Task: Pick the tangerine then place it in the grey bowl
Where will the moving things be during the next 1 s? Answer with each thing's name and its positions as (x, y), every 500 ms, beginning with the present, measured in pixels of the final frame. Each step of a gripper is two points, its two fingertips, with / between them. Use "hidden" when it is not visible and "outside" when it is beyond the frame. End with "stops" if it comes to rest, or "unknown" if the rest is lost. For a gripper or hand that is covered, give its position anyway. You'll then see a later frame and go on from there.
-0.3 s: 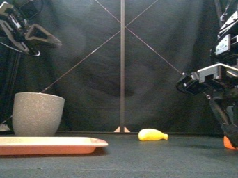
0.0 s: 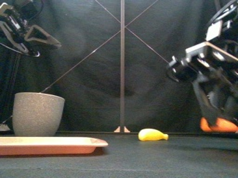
orange tangerine piece: (219, 125) (130, 58) (93, 67)
right gripper: (212, 126)/(222, 123) (126, 53)/(135, 57) (90, 62)/(98, 67)

